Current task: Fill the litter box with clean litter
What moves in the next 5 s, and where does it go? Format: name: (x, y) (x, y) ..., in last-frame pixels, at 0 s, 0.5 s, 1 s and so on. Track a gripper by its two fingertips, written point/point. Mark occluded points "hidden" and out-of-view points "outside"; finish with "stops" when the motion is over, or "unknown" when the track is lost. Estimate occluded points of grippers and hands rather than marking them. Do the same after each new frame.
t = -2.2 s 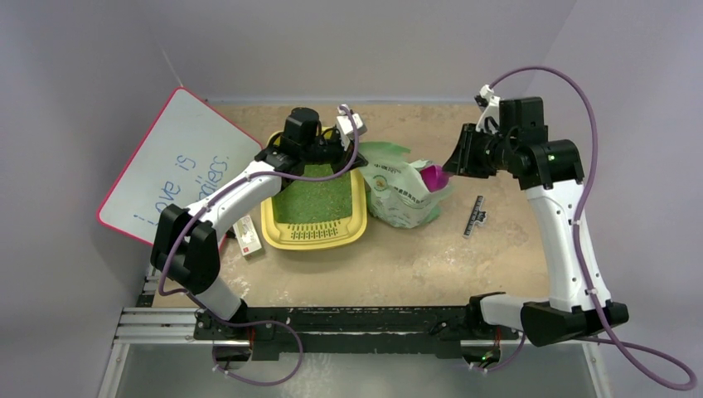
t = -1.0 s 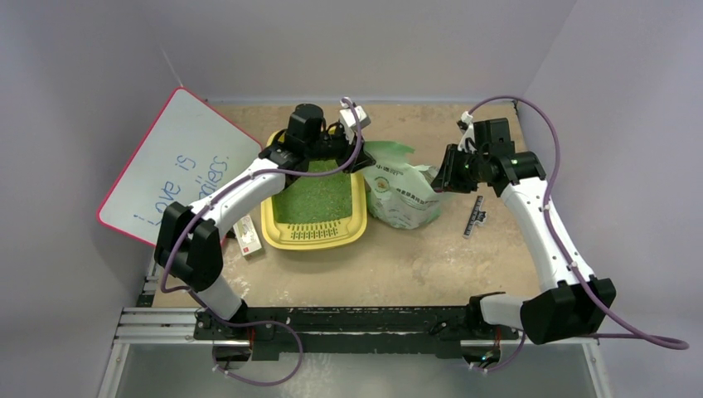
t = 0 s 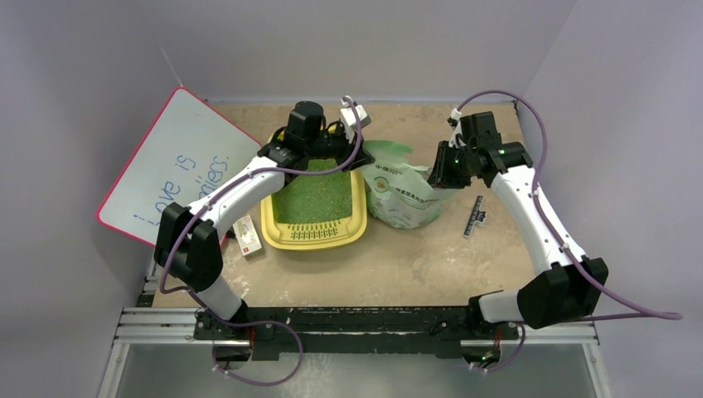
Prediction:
robot's right gripper: (430, 183)/(438, 184) (428, 183)/(436, 184) (417, 182)/(425, 182) (412, 177)/(418, 178) (410, 179)/(415, 182) (412, 179)/(416, 183) (421, 179)/(424, 183) (438, 179)/(439, 183) (445, 179)/(446, 184) stops

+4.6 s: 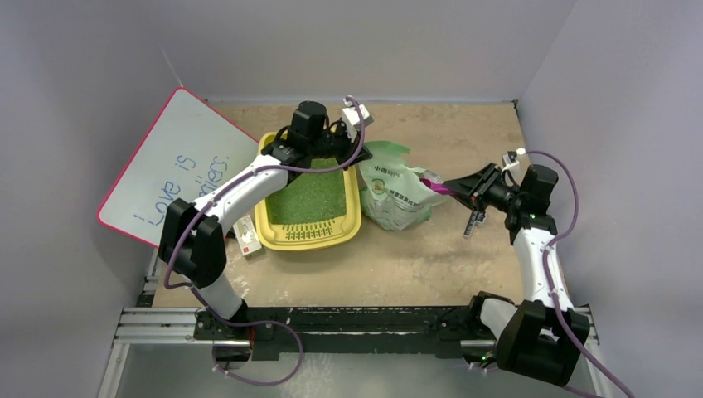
magenta plastic scoop: (424, 186) (426, 187) (434, 188) (439, 189) (439, 188) (438, 188) (434, 191) (435, 192) stops
robot's right gripper: (443, 184)/(444, 189) (444, 186)/(446, 190) (459, 187)/(461, 192) (465, 182)/(467, 186) (461, 184)/(463, 188) (463, 186)/(462, 191) (456, 193)/(455, 198) (457, 194)/(455, 198) (461, 195)/(459, 200) stops

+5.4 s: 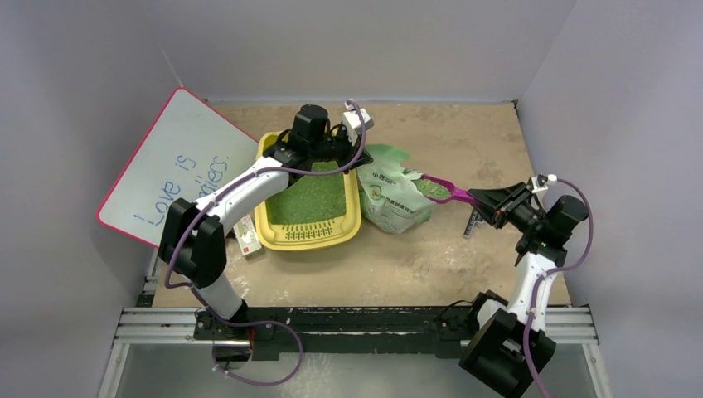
magenta plastic scoop: (443, 191) (444, 190) (445, 187) (445, 185) (444, 183) (444, 181) (439, 180) (425, 180) (412, 180) (391, 183) (373, 186)
robot's right gripper: (469, 191)/(468, 195) (471, 190)/(471, 195) (474, 186)/(473, 191) (475, 184)/(474, 189) (476, 181)/(476, 186) (477, 180)/(476, 185) (475, 176)/(474, 181) (466, 173)/(465, 177) (447, 175)/(447, 179) (423, 177)/(423, 181) (395, 177)/(396, 180)

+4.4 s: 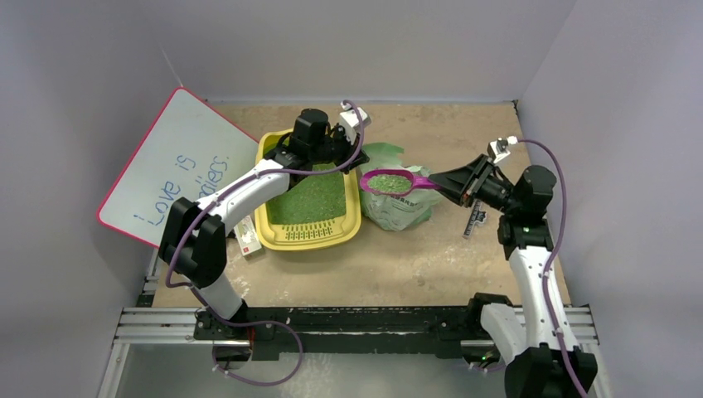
magenta plastic scoop: (395, 183) (377, 185) (358, 188) (347, 190) (347, 191) (345, 194) (341, 199) (347, 197) (348, 194) (352, 192) (362, 192)
robot's right gripper: (429, 177)/(429, 180) (399, 178)/(399, 181) (383, 180)/(384, 184) (368, 183)/(372, 185) (361, 182)/(365, 183) (364, 181)/(370, 182) (351, 189)/(356, 190) (362, 187)/(367, 188) (358, 185)/(364, 186) (362, 183)/(368, 183) (369, 178)/(375, 179)

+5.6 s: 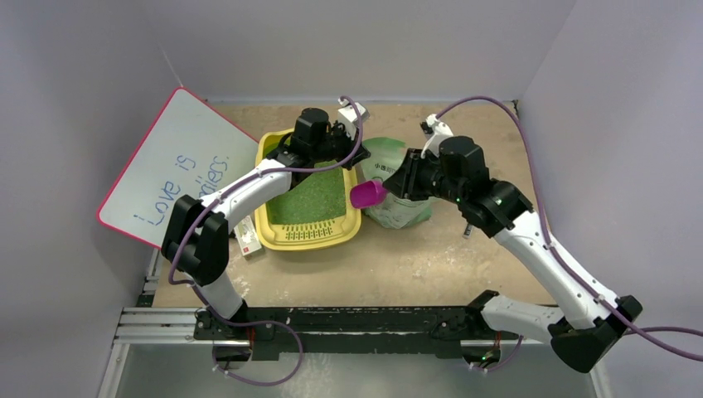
magenta plastic scoop: (372, 192) (409, 180) (444, 170) (443, 170) (438, 175) (432, 179) hidden hidden hidden (425, 188) hidden
robot's right gripper: (385, 182)/(392, 182) (419, 171)/(427, 171) (453, 162)/(463, 162) (448, 161)/(457, 162) (436, 167)/(444, 168) (432, 172)/(440, 172) (427, 176)/(434, 177) (420, 181)/(427, 182) (423, 178)/(431, 179) (421, 178)/(428, 178) (412, 182)/(418, 183)

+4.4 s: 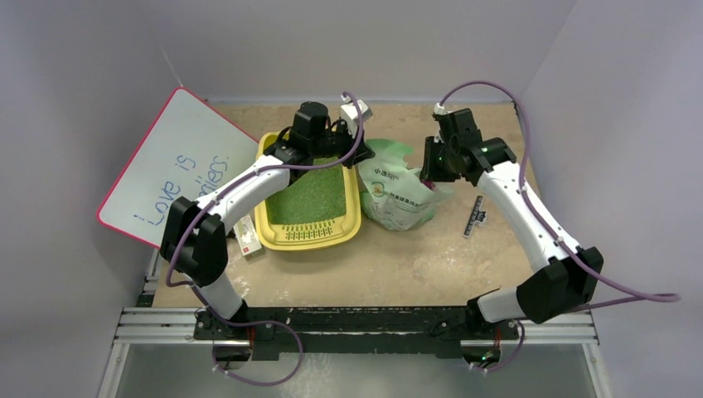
robot's right gripper: (425, 177)/(433, 177) (413, 182)/(420, 183) (407, 182)/(413, 184) (406, 183)/(410, 186) (412, 184)/(414, 188) (433, 182)/(434, 187) (447, 184)/(447, 189) (451, 185)/(451, 189) stops

